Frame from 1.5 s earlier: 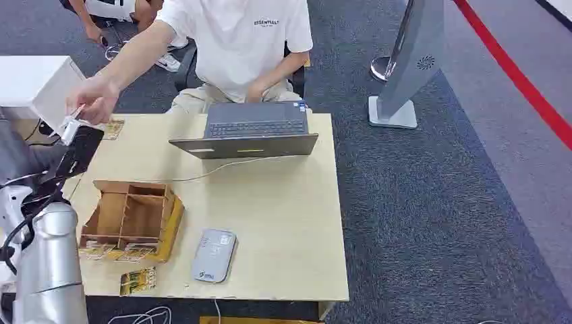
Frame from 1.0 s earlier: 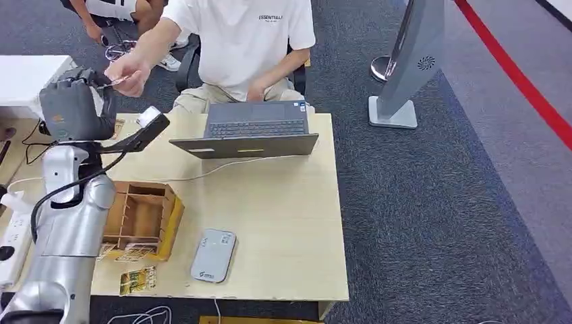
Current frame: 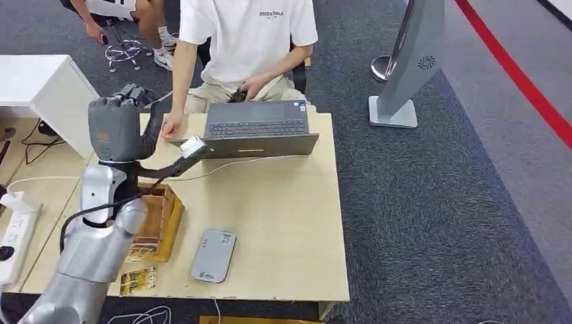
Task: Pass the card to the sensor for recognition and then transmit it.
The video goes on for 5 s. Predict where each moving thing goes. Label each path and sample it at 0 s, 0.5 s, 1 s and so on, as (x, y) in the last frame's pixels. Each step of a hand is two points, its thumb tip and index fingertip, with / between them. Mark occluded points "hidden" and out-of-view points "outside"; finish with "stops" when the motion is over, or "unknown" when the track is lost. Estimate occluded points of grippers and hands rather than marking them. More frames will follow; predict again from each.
white ID card: (159, 99) (189, 151) (218, 202) (224, 225) (226, 237) (225, 212) (224, 168) (157, 63) hidden hidden (159, 145)
grey five-fingered robot hand: (157, 104)/(153, 94) (188, 154)/(185, 145) (219, 205)/(218, 195) (225, 227)/(226, 216) (225, 241)/(226, 230) (222, 217)/(222, 207) (220, 173)/(218, 164) (153, 68)/(149, 56) (170, 94)/(153, 50) (207, 170)/(186, 108) (199, 260)/(185, 209)
human hand on the left: (172, 133)/(164, 137) (172, 134)/(165, 138) (173, 135)/(165, 140) (173, 135)/(166, 140) (173, 135)/(166, 140) (174, 135)/(167, 140) (175, 135)/(168, 140) (143, 44)/(161, 74) (156, 99)/(156, 106) (169, 125)/(159, 131) (162, 132)/(157, 139)

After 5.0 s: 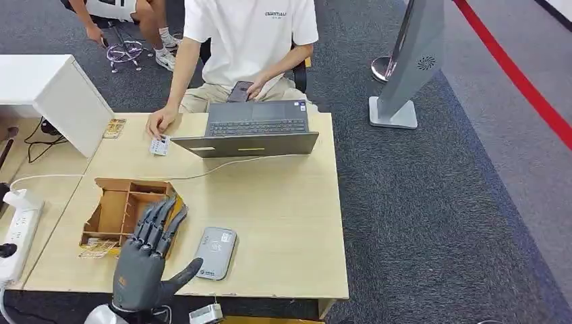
yellow printed card: hidden hidden (137, 251) (137, 251) (137, 251) (137, 251) (137, 251) (137, 251) (137, 250) (138, 245) (140, 239)
grey five-fingered robot hand: (199, 260)/(185, 209) (176, 266)/(167, 220) (152, 272)/(148, 231) (129, 273)/(119, 230) (127, 271)/(117, 228) (129, 266)/(119, 222) (132, 262)/(120, 217) (136, 260)/(124, 215) (135, 257)/(125, 227) (132, 252)/(127, 235) (131, 247)/(129, 235)
human hand on the left: (162, 132)/(157, 139) (162, 132)/(156, 140) (162, 132)/(156, 141) (161, 133)/(157, 141) (161, 131)/(159, 139) (162, 130)/(159, 137) (164, 130)/(162, 137) (166, 130)/(166, 137) stops

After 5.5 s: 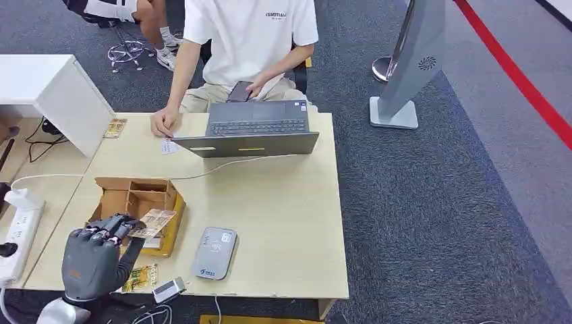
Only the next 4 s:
white ID card: (170, 145) (170, 145) (170, 145) (171, 145) (174, 143) (178, 142) stops
yellow printed card: (153, 223) (136, 124) (121, 81) hidden hidden hidden (152, 136) stops
grey five-fingered robot hand: (139, 236)/(143, 225) (124, 136)/(126, 125) (111, 93)/(106, 74) (116, 124)/(95, 68) outside outside outside outside outside
human hand on the left: (167, 128)/(170, 137) (155, 103)/(157, 113) (124, 87)/(126, 97) (152, 128)/(141, 133) (164, 128)/(155, 134) (176, 128)/(169, 134) (186, 128)/(180, 135) stops

